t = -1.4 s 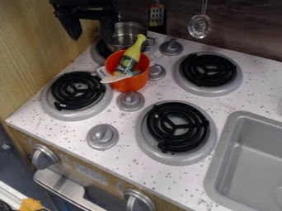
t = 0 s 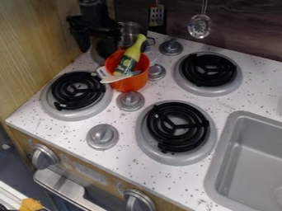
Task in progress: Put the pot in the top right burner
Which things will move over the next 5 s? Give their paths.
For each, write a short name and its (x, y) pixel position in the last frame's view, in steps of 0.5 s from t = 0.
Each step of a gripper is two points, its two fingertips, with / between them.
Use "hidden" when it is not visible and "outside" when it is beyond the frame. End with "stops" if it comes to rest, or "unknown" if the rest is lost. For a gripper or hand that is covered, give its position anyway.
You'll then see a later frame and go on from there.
orange pot: (128, 70) (128, 70) (127, 70) (126, 70) (126, 70) (128, 70) (127, 70) (127, 70) (127, 69) (128, 68) (136, 62)
yellow-green olive oil bottle: (129, 59) (129, 59) (128, 59) (127, 58) (128, 59) (131, 58) (132, 60) (132, 63) (133, 62) (136, 60) (142, 52)
toy knife with blue handle: (120, 77) (120, 77) (118, 77) (115, 77) (117, 77) (119, 75) (118, 68) (117, 61) (123, 58) (139, 52) (149, 52)
black robot gripper: (84, 52)/(112, 54) (83, 59)/(110, 60) (83, 65)/(109, 66) (86, 67)/(112, 70) (87, 68)/(113, 70) (90, 70)/(114, 70) (96, 70)/(113, 69) (102, 70)/(111, 68) (104, 72)/(111, 69) (106, 75)/(113, 69) (114, 74)/(121, 65)

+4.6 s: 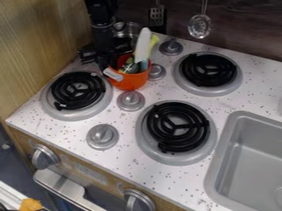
orange pot: (129, 68) (138, 60) (148, 64) (168, 63) (189, 61) (203, 60) (212, 58) (207, 59) stops
yellow-green olive oil bottle: (137, 59) (143, 51) (154, 53) (174, 51) (194, 49) (208, 48) (218, 47) (210, 46) (207, 46) (205, 47) (204, 47)
toy knife with blue handle: (143, 51) (150, 52) (161, 59) (183, 60) (205, 61) (219, 60) (227, 59) (233, 56) (235, 55) (230, 57) (232, 56)
black robot gripper: (106, 76)/(114, 69) (116, 74)/(123, 64) (126, 77)/(133, 67) (146, 75)/(154, 65) (166, 74)/(174, 64) (180, 74)/(187, 63) (188, 74)/(197, 63) (181, 76)/(199, 61) (175, 72)/(200, 59) (170, 71)/(194, 55) (169, 63)/(191, 45)

